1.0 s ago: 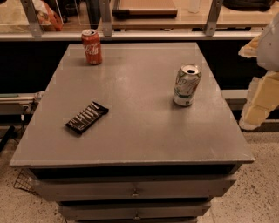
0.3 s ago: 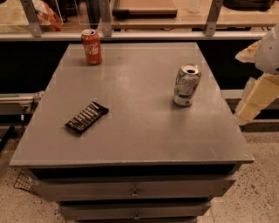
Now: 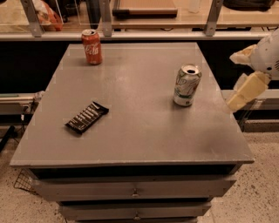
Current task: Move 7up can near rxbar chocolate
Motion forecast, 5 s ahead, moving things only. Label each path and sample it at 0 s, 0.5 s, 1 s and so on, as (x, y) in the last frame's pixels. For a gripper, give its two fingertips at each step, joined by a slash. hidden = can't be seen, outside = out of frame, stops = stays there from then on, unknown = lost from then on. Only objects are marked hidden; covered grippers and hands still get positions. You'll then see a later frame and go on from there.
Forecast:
silver and green 7up can: (187, 85) (187, 85) (187, 85) (177, 79) (173, 77) (173, 77) (173, 77) (172, 77) (165, 81) (160, 76) (153, 71)
robot gripper: (224, 110)/(231, 58) (207, 95)/(216, 60) (194, 90)/(204, 66) (186, 88)/(191, 77) (185, 89)/(189, 79) (188, 92)/(193, 73) (180, 93)/(186, 68) (166, 92)/(173, 65) (154, 85)/(160, 68) (150, 78)/(155, 63) (142, 71)/(147, 57)

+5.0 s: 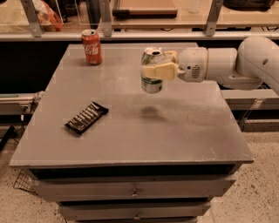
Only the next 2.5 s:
silver and green 7up can: (153, 71) (143, 77) (125, 88) (114, 92) (112, 91) (112, 89)
robot gripper: (142, 71)/(147, 57) (132, 78)/(138, 63) (114, 90)/(119, 74) (103, 94)/(108, 78) (100, 94)/(105, 77) (108, 103)/(111, 68)

